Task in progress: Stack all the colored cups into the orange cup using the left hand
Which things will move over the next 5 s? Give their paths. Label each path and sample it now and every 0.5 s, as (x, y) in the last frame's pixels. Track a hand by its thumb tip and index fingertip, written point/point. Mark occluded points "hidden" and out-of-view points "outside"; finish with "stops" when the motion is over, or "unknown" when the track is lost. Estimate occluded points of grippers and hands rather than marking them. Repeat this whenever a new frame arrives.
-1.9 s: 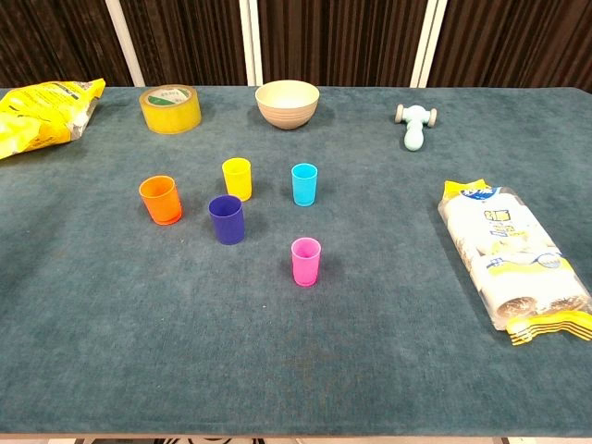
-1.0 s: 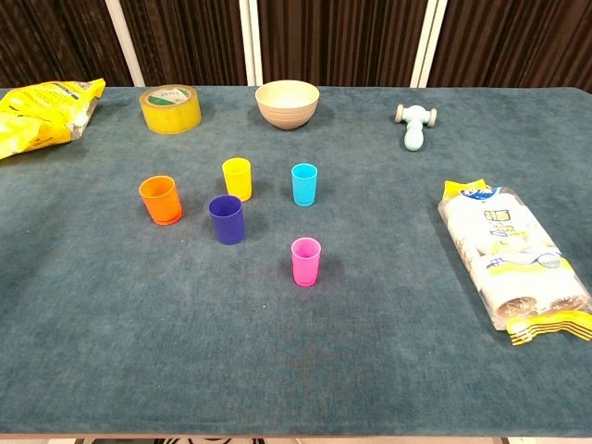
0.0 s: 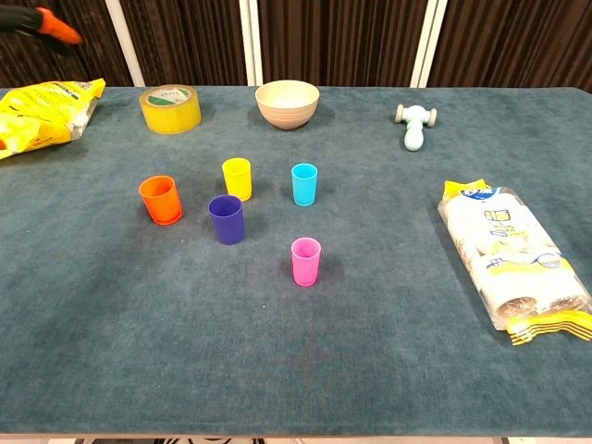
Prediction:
purple cup: (228, 219) (228, 219) (228, 219) (228, 219) (228, 219) (228, 219) (228, 218) (216, 166) (135, 142) (143, 166) (162, 199)
left robot hand: (5, 147)/(80, 41) (129, 181)/(201, 112) (170, 217)/(230, 166) (197, 222)/(243, 180) (204, 223)/(238, 190) (212, 224)/(240, 196) (217, 224)/(240, 199) (204, 172)/(228, 144) (121, 145)/(143, 117) (129, 165)/(152, 140) (142, 177)/(170, 153)

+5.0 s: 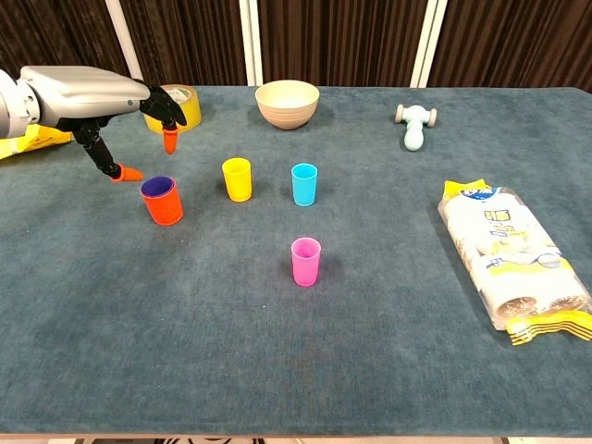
yellow cup: (238, 179) (238, 179) (238, 179) (238, 179) (240, 179) (240, 170) (227, 125) (159, 123) (147, 159) (157, 175) (161, 190)
left robot hand: (142, 177)/(170, 153) (147, 170)/(192, 121) (187, 147)/(221, 97) (221, 186)/(250, 146) (234, 186)/(253, 162) (235, 177)/(251, 155) (222, 133)/(240, 109) (152, 132)/(172, 109) (139, 167)/(161, 146) (147, 183)/(172, 164) (185, 157)/(222, 113)

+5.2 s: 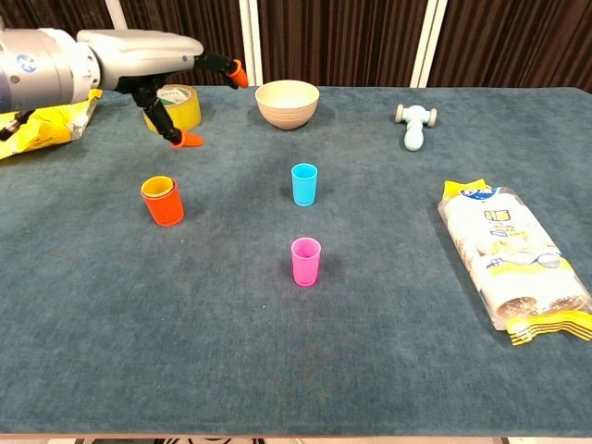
light blue cup: (304, 184) (304, 184) (304, 184) (306, 186) (306, 152) (228, 100) (144, 138) (148, 166) (160, 179) (162, 196) (162, 196)
left robot hand: (203, 142)/(246, 87) (270, 159)/(305, 98) (292, 183)/(311, 151) (301, 192)/(315, 169) (302, 160)/(315, 135) (224, 108)/(238, 81) (137, 145)/(153, 123) (140, 173)/(157, 152) (154, 182)/(179, 158) (178, 186)/(225, 127) (290, 229)/(335, 185)

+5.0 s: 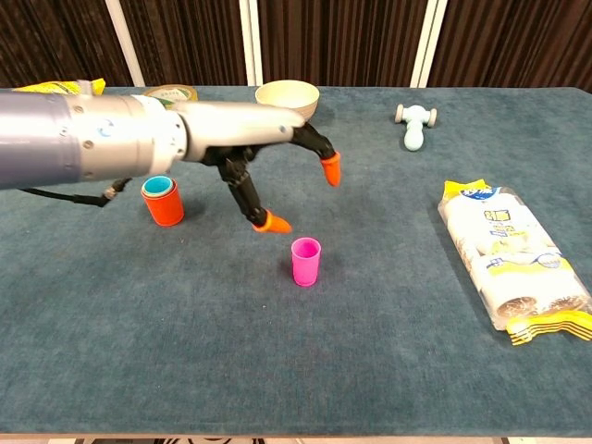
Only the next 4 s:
pink cup: (305, 262) (305, 262) (305, 262) (308, 257) (251, 190) (177, 148) (152, 157) (153, 168) (159, 186)
left robot hand: (290, 229)/(335, 185) (297, 273)/(337, 238) (294, 269)/(317, 242) (298, 259)/(317, 237) (241, 190)/(258, 169) (165, 147)/(181, 128) (139, 155)/(156, 136) (137, 172)/(165, 145) (128, 165)/(170, 111)

